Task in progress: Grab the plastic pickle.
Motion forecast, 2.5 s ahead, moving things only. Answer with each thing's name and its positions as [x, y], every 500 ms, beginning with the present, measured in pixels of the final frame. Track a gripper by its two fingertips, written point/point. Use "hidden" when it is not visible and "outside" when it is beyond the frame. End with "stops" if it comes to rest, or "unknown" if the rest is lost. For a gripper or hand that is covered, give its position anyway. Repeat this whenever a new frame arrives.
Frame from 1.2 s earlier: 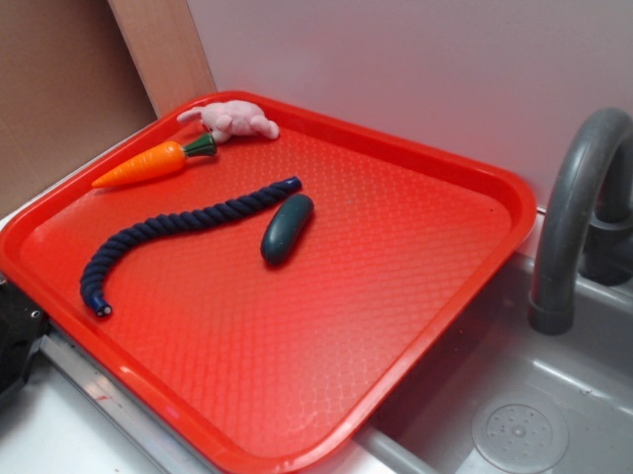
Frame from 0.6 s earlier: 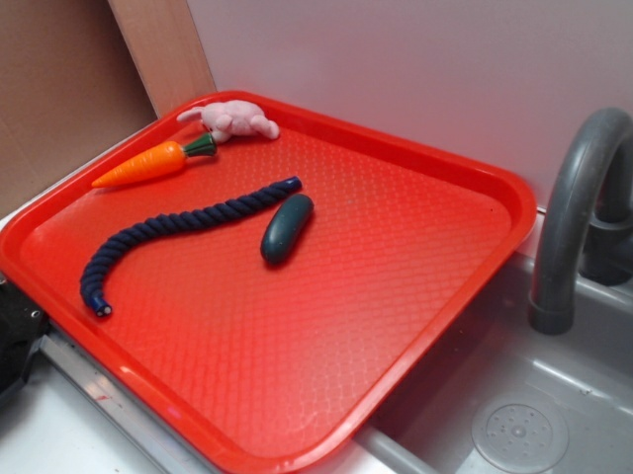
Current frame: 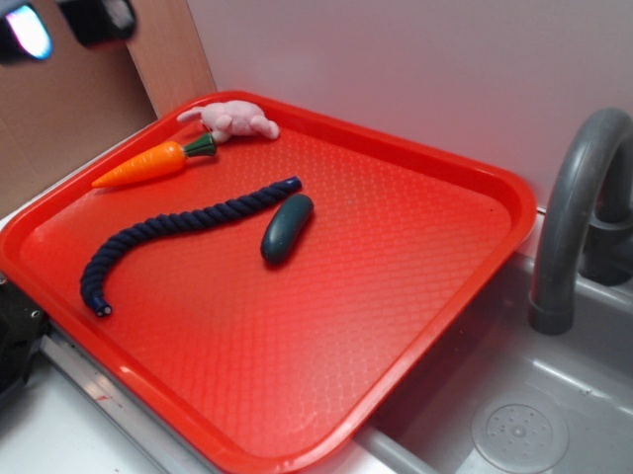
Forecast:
dark green plastic pickle: [286, 229] [286, 229] [286, 229] [269, 210] [187, 115] [121, 39]
robot's right gripper: [16, 53]/[80, 42] [152, 154]/[219, 150] [240, 223]/[298, 223] [261, 249]/[313, 262] [233, 205]/[273, 218] [113, 49]/[139, 66]

